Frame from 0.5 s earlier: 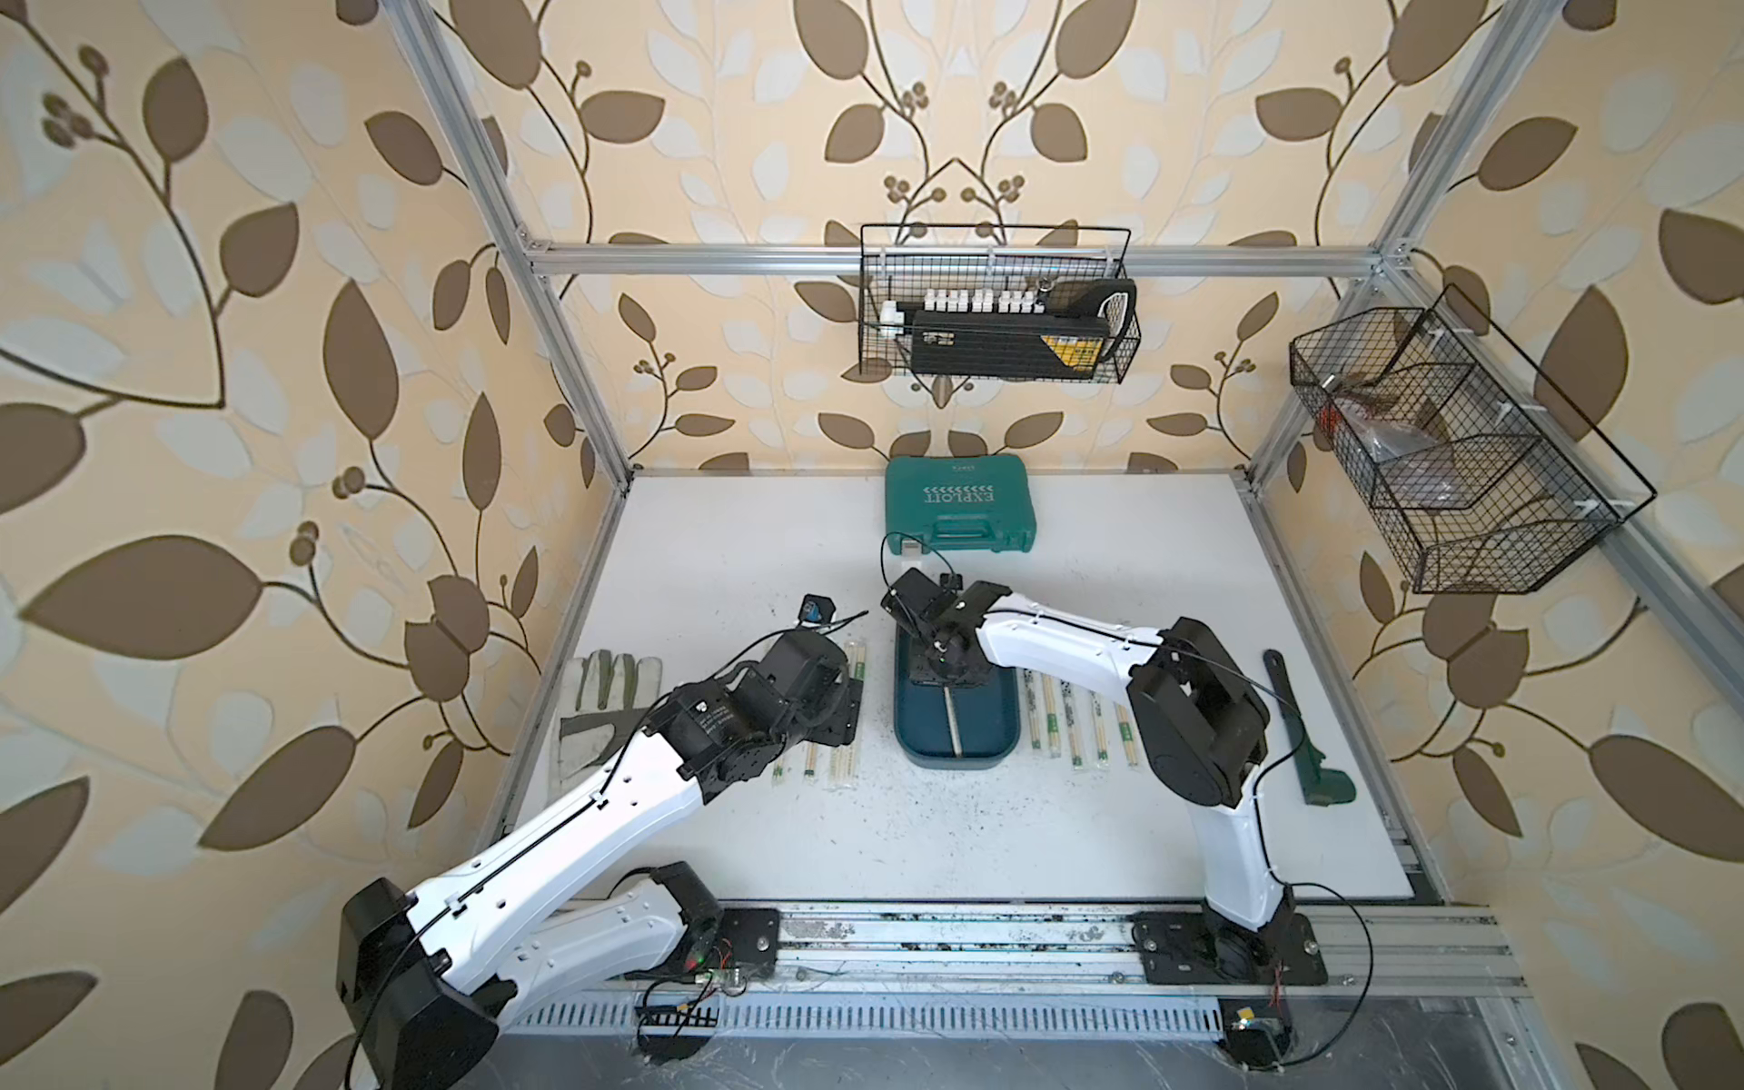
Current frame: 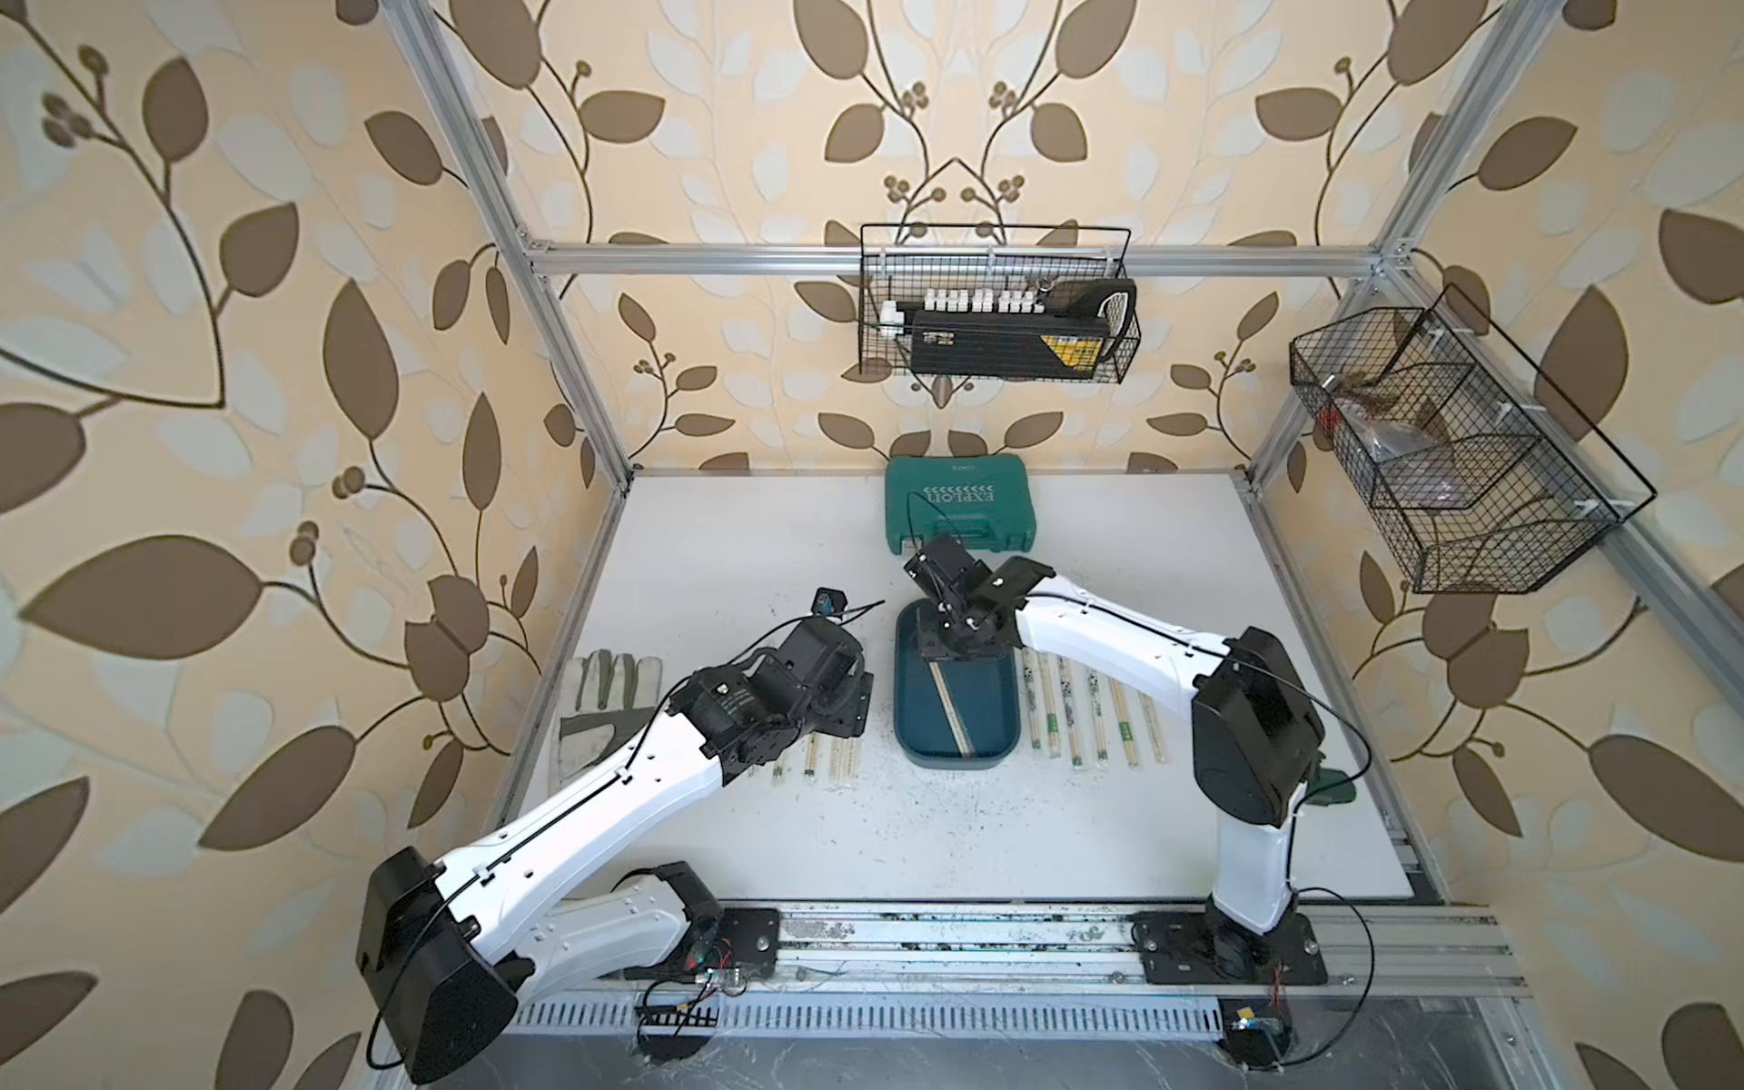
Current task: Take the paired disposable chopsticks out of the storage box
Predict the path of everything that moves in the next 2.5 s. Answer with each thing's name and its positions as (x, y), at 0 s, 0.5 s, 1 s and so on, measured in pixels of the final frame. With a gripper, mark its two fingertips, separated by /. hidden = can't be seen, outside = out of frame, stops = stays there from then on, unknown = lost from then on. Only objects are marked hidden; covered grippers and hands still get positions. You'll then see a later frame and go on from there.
wrapped pair of disposable chopsticks: (946, 695) (940, 691) (956, 663) (988, 619) (1118, 655) (1164, 694)
robot's left gripper: (809, 678)/(864, 691) (809, 676)/(866, 689) (810, 678)/(868, 690) (816, 673)/(874, 686) (831, 656)/(901, 674) (746, 661)/(820, 682)
robot's right gripper: (939, 644)/(943, 644) (924, 673)/(933, 671) (936, 669)/(939, 669) (962, 594)/(964, 594) (1162, 636)/(1165, 636) (1162, 663)/(1165, 663)

